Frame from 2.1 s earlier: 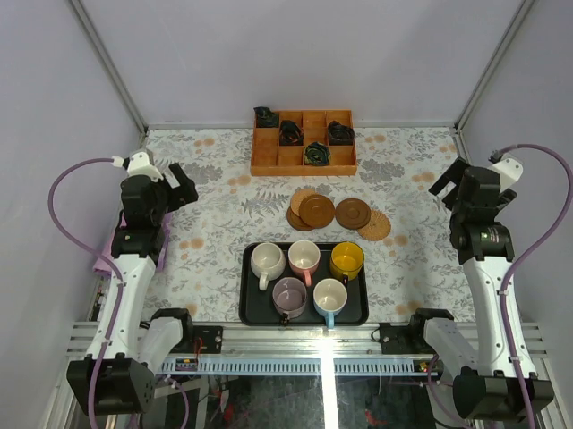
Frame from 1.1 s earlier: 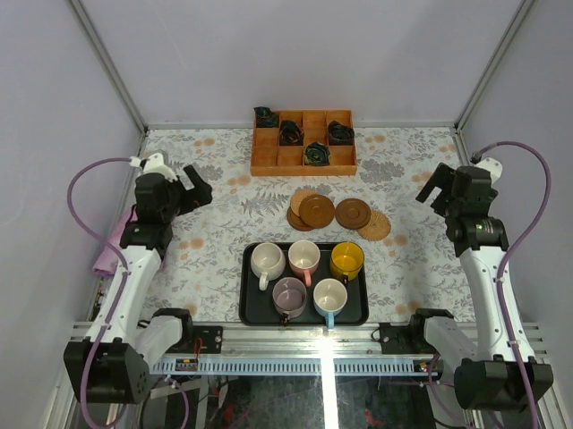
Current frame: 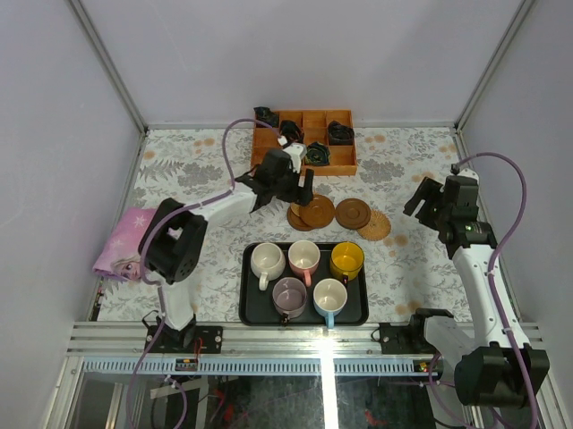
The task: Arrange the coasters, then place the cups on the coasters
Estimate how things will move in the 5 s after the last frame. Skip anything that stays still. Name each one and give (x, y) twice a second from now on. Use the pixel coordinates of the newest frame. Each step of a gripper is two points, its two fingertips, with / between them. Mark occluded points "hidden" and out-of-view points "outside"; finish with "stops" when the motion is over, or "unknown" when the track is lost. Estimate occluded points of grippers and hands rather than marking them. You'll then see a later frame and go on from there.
dark wooden coaster: (317, 211) (316, 211) (319, 217) (328, 227) (328, 228) (327, 228) (326, 229) (325, 229) (308, 218) (303, 212) (303, 212)
light woven coaster: (305, 203) (305, 203) (304, 204) (304, 206) (304, 206) (298, 204) (282, 200) (260, 196) (261, 198) (261, 200) (248, 200)
dark wooden coaster: (304, 215) (304, 215) (304, 215) (304, 215) (304, 215) (298, 214) (283, 209) (261, 204) stops
robot's left gripper: (289, 190)/(310, 196) (293, 200)/(307, 206) (296, 200)/(301, 201) (262, 210)/(264, 210) (282, 194)/(286, 195) (301, 207)/(304, 207) (276, 201)/(280, 200) (255, 197)/(259, 196) (257, 200)/(261, 198) (264, 202)/(267, 201) (237, 200)/(244, 198)
robot's right gripper: (406, 205)/(429, 216) (404, 206)/(427, 218) (402, 205)/(424, 216) (391, 197)/(410, 206) (367, 201)/(371, 202) (353, 210)/(355, 211) (332, 220)/(333, 220) (321, 227)/(322, 227) (301, 214)/(302, 214) (298, 209)/(298, 209) (302, 210)/(306, 209)

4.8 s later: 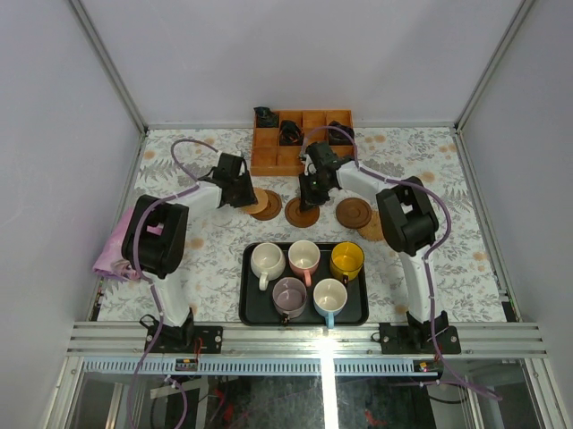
light woven coaster: (253, 200) (238, 200) (231, 201) stops
robot's left gripper: (248, 202)/(254, 200) (226, 204)/(234, 201) (214, 207)/(222, 205) (221, 209)/(228, 207) (242, 205)/(249, 203) (261, 206)/(268, 204) (264, 201)/(271, 200) (266, 197)/(273, 196) (266, 177)/(274, 176) (260, 194)/(268, 192) (258, 195)/(267, 193)
robot's right gripper: (301, 210)/(304, 210) (304, 210)/(309, 209) (309, 212)/(314, 211) (306, 209)/(308, 209) (302, 210)/(305, 210) (299, 204)/(302, 204) (301, 202)/(304, 202) (311, 192)/(313, 191) (337, 210)/(340, 209) (353, 215)/(355, 215) (339, 208)/(342, 208)

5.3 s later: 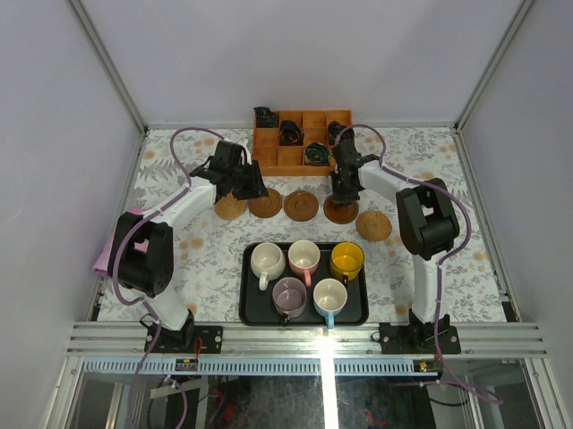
light woven coaster: (373, 225) (373, 225) (373, 225) (373, 225) (373, 225) (373, 225) (373, 225) (374, 220) (376, 210) (379, 208) (383, 206)
robot's left gripper: (258, 195)/(266, 193) (259, 198)/(267, 197) (259, 198)/(267, 197) (259, 198)/(267, 196) (259, 197)/(267, 196) (254, 189)/(263, 188) (216, 181)/(239, 180) (197, 189)/(223, 183) (198, 200)/(223, 192) stops
robot's right gripper: (336, 207)/(338, 207) (336, 207)/(338, 207) (336, 206)/(338, 206) (336, 203)/(338, 203) (336, 201)/(339, 201) (353, 193)/(365, 192) (377, 224)/(388, 225) (367, 230)/(377, 230) (369, 213)/(378, 215) (372, 211)/(381, 213) (376, 208)/(385, 211)

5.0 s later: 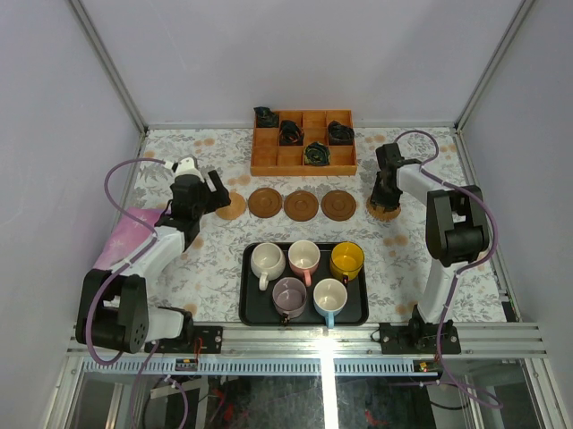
robot's left gripper: (201, 198)/(225, 190) (200, 198)/(224, 190) (201, 201)/(225, 193) (202, 204)/(226, 195) (204, 207)/(227, 198) (204, 206)/(227, 197) (202, 201)/(226, 193) (207, 193)/(232, 188) (222, 197)/(249, 198) (224, 207)/(252, 208) (224, 210)/(252, 211)
robot's right gripper: (376, 208)/(385, 211) (376, 206)/(385, 208) (373, 205)/(382, 207) (372, 205)/(381, 207) (368, 208)/(376, 210) (370, 202)/(380, 204) (393, 153)/(425, 162) (405, 156)/(439, 165) (387, 202)/(415, 207) (357, 252)/(384, 254) (345, 271)/(372, 270)

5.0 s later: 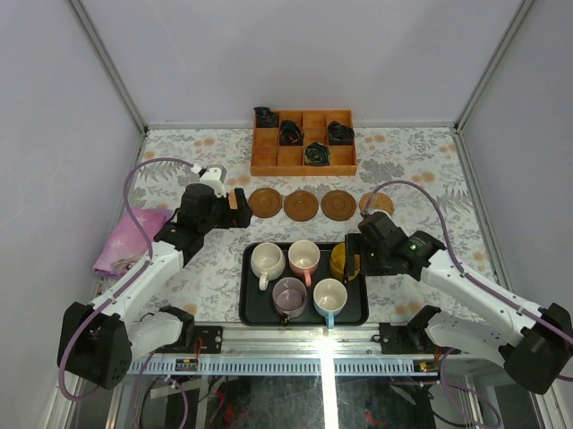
yellow mug: (346, 261) (346, 259) (346, 257) (345, 255) (345, 254) (349, 247) (362, 223) (384, 195) (387, 191) (384, 193) (383, 194)
robot's right gripper: (344, 271)/(371, 270) (338, 271)/(362, 270) (347, 280)/(370, 278) (349, 279)/(369, 277) (347, 272)/(362, 271) (351, 274)/(355, 273) (358, 243)/(363, 241) (387, 215)/(392, 214) (385, 213)/(389, 213) (381, 214)/(386, 213) (381, 216)/(385, 216)

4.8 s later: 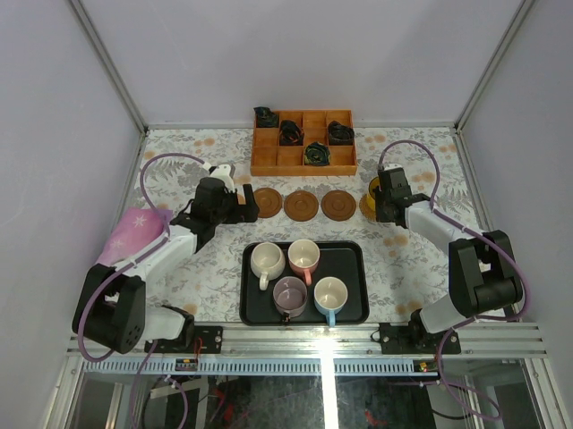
light blue mug with white interior: (330, 296) (330, 296) (330, 296) (330, 296) (330, 296) (330, 296) (330, 296) (331, 294) (335, 284) (344, 267) (361, 225)
robot's right gripper: (382, 215)/(386, 215) (380, 216)/(385, 216) (378, 215)/(386, 215) (375, 213)/(395, 213) (357, 222)/(388, 221) (326, 274)/(355, 263) (318, 301)/(347, 288) (320, 312)/(351, 302) (337, 312)/(340, 312) (349, 297)/(352, 296) (370, 229)/(374, 228)

